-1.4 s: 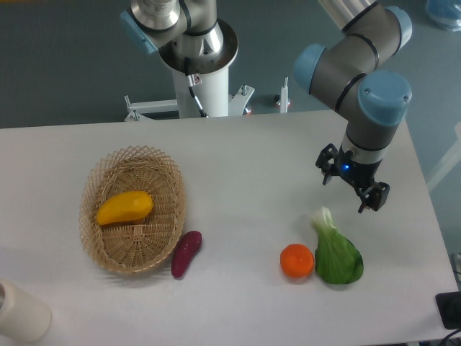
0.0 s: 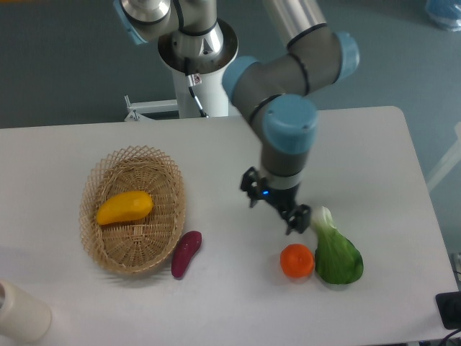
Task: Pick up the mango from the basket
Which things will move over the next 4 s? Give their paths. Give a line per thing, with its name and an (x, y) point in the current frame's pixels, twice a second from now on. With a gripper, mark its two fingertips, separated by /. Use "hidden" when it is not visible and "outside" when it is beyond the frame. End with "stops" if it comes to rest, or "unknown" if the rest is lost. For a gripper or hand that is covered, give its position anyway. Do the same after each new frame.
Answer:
yellow mango: (125, 207) (125, 207) (125, 207) (125, 207) (125, 208) (126, 209) (133, 215) (166, 222) (215, 221)
gripper: (289, 229)/(256, 204) (209, 236)/(179, 207) (148, 220)/(128, 188) (138, 215)/(120, 184) (137, 219)/(118, 189) (130, 214)/(122, 202) (131, 216)/(123, 203) (169, 228)/(156, 215) (218, 227)/(203, 215)

